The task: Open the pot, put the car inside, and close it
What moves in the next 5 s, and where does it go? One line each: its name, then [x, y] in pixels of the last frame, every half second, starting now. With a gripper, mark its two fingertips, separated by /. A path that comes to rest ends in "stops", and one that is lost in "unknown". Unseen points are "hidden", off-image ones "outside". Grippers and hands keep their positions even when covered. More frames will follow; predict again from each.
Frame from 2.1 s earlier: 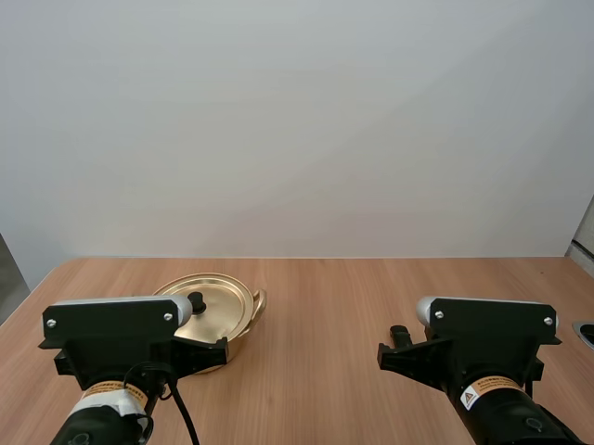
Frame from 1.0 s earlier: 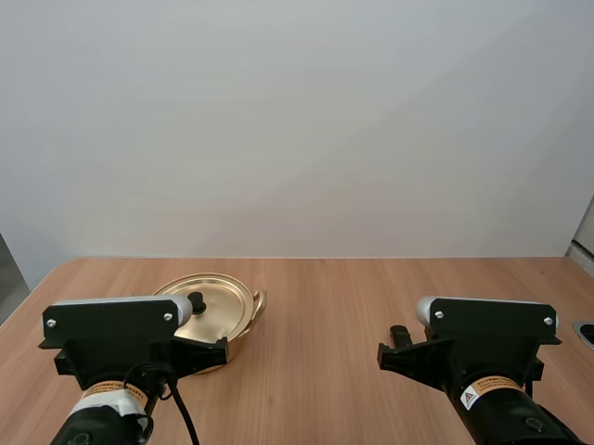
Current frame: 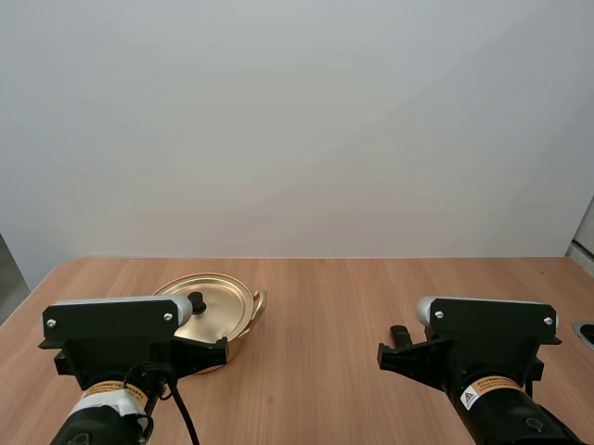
robot's left gripper: [167, 315]/[167, 315] [167, 315]/[167, 315] [167, 315]/[167, 315] [167, 315]/[167, 315] [167, 313]/[167, 313] [145, 229]/[145, 229] [124, 192]/[124, 192] [151, 169]/[151, 169] [189, 199]/[189, 199] [187, 235]/[208, 243] [182, 277]/[221, 290]
robot's right gripper: [435, 329]/[435, 329] [435, 329]/[435, 329] [435, 329]/[435, 329] [435, 329]/[435, 329] [434, 329]/[434, 329] [442, 279]/[442, 279] [479, 193]/[479, 193] [462, 252]/[462, 252] stops

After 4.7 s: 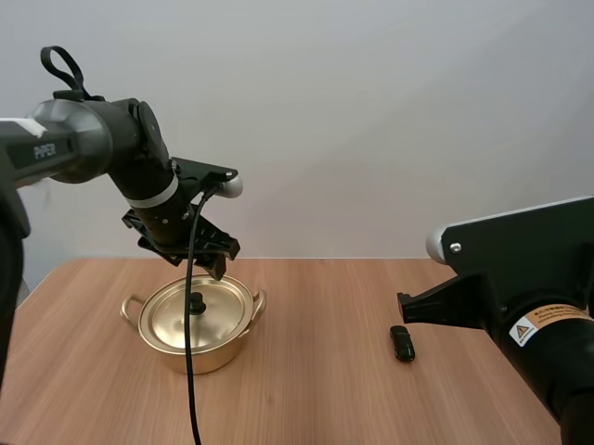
gold pot lid with black knob: [196, 312] [196, 312] [196, 312] [196, 312] [196, 312] [196, 312] [196, 292] [198, 236] [179, 52] hidden hidden
robot's left gripper: [181, 258]/[220, 272] [176, 284]/[215, 299] [178, 291]/[216, 305] [185, 290]/[212, 300] [185, 292]/[212, 301] [186, 297]/[212, 307] [192, 298]/[206, 304] [190, 221]/[205, 227] [157, 34]/[183, 40] outside outside
robot's right gripper: [461, 254]/[461, 254] [461, 254]/[461, 254] [461, 254]/[461, 254] [461, 254]/[461, 254] [461, 254]/[461, 254] [461, 254]/[461, 254] [461, 254]/[461, 254] [458, 260]/[458, 260] [454, 269]/[454, 269] [434, 274]/[434, 274] [418, 258]/[418, 258]

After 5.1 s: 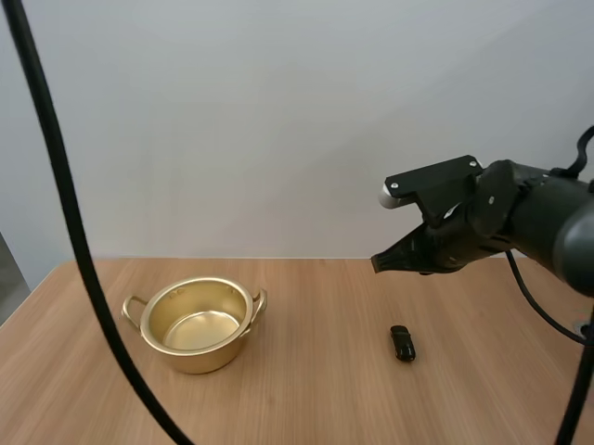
black toy car: [402, 344] [402, 344] [402, 344] [402, 344] [385, 321] [344, 264] [302, 206] [227, 223] [205, 241] [194, 277] [193, 303]
robot's right gripper: [412, 260]/[419, 258] [395, 306]/[432, 296] [386, 325]/[422, 317] [385, 344]/[419, 336] [393, 348]/[411, 343] [380, 305]/[397, 298] [311, 210]/[326, 201] [221, 229]/[236, 217] [200, 249]/[214, 236] [198, 279]/[210, 266] [182, 332]/[189, 314]

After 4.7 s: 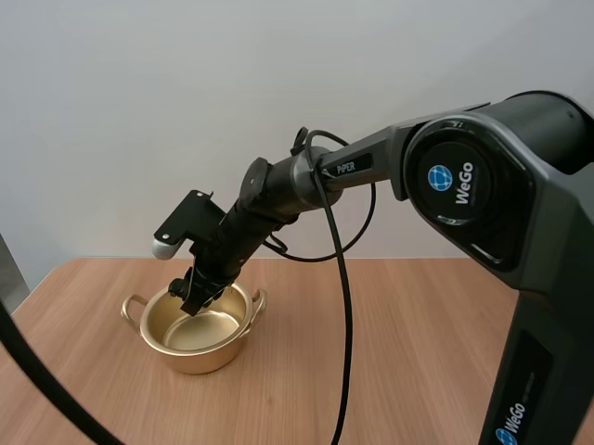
gold pot lid with black knob: hidden hidden hidden hidden hidden hidden hidden [156, 103] [190, 205] [197, 275] [198, 303]
black toy car: [189, 294] [195, 309] [200, 325] [202, 329] [203, 330] [203, 330] [203, 330] [203, 330] [203, 330] [203, 330] hidden
robot's left gripper: outside outside outside outside outside outside outside [155, 97]/[178, 103] [182, 206]/[201, 210] [191, 264]/[208, 268] [191, 284]/[207, 288]
robot's right gripper: [188, 302]/[199, 286] [194, 337]/[200, 318] [204, 341]/[208, 322] [200, 346]/[208, 318] [183, 301]/[194, 274] [260, 172]/[260, 172] [396, 59]/[396, 59] [423, 50]/[423, 50] [424, 49]/[424, 49] stops

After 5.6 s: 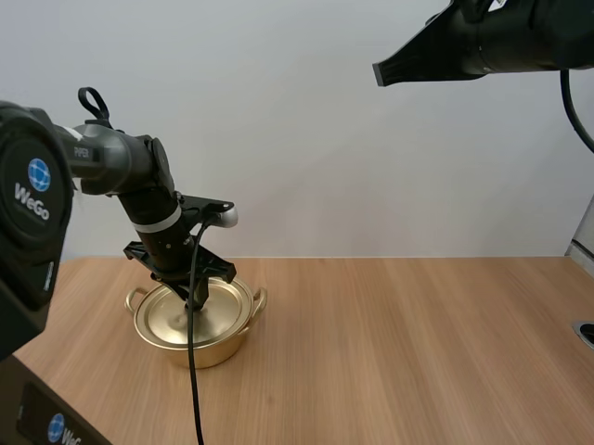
robot's left gripper: [188, 295]/[204, 300] [183, 290]/[216, 298] [189, 195]/[229, 199] [149, 163]/[200, 167] [138, 217]/[196, 221] [120, 248]/[181, 251] [138, 258]/[195, 265] [154, 291]/[206, 298] [161, 310]/[211, 317] stops
robot's right gripper: [427, 47]/[427, 47] [426, 47]/[426, 47] [413, 90]/[413, 90] [405, 162]/[405, 162] [403, 195]/[403, 195] [404, 194]/[404, 194] [399, 208]/[399, 208] [403, 231]/[403, 231] [414, 273]/[414, 273] [420, 286]/[420, 286] [417, 293]/[417, 293]

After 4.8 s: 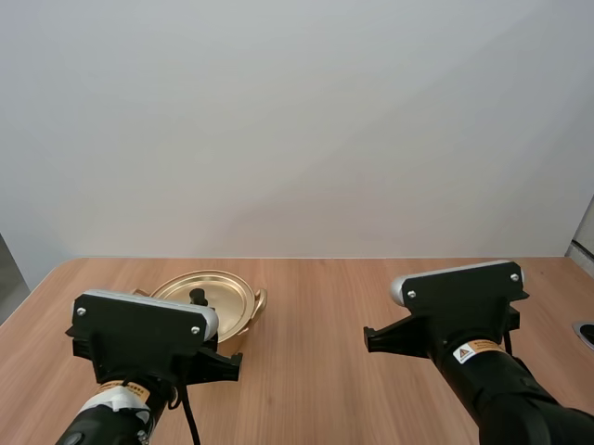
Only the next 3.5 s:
robot's left gripper: [161, 310]/[211, 317] [161, 310]/[211, 317] [161, 310]/[211, 317] [161, 310]/[211, 317] [178, 317]/[190, 319] [185, 318]/[185, 318] stops
robot's right gripper: [414, 299]/[414, 299] [406, 310]/[406, 310] [412, 331]/[412, 331] stops

